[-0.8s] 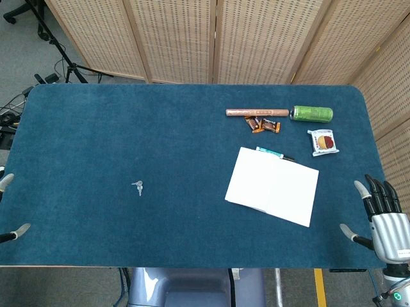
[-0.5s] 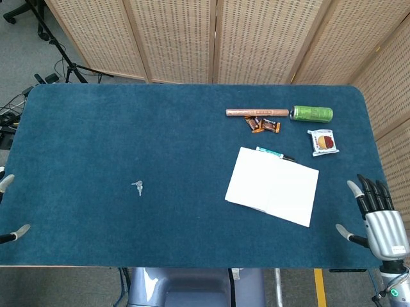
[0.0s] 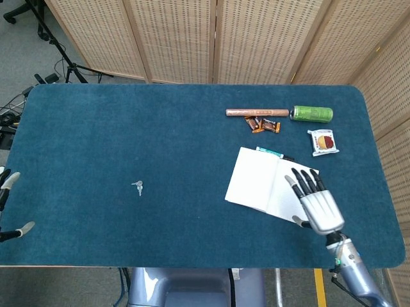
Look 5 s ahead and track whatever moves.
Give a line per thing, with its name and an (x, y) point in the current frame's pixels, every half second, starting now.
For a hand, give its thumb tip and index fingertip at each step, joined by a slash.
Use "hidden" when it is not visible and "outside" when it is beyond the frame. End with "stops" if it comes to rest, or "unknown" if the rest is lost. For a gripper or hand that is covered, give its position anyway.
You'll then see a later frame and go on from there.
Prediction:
notebook with yellow and white cover: (273, 186) (273, 186) (273, 186) (273, 186) (273, 186) (274, 184) (278, 182) (289, 183) (302, 183) (308, 183) (311, 183)
teal marker with black cap: (275, 153) (275, 153) (275, 153) (275, 153) (275, 153) (277, 149) (278, 143) stops
left robot hand: (34, 223)/(19, 173) (31, 221)/(15, 171) (30, 222)/(14, 171) (29, 222)/(13, 171) (28, 222)/(11, 171) (27, 222)/(10, 171) (27, 222)/(9, 171) (27, 224)/(9, 173) (28, 226)/(10, 175) (29, 228)/(12, 177) (30, 228)/(15, 177)
right robot hand: (293, 217)/(286, 177) (253, 217)/(239, 181) (252, 215)/(235, 181) (251, 212)/(232, 181) (251, 210)/(234, 180) (251, 208)/(236, 177) (253, 202)/(242, 174) (266, 195)/(260, 169) (292, 195)/(292, 174) (307, 200)/(313, 180) (310, 203)/(315, 173)

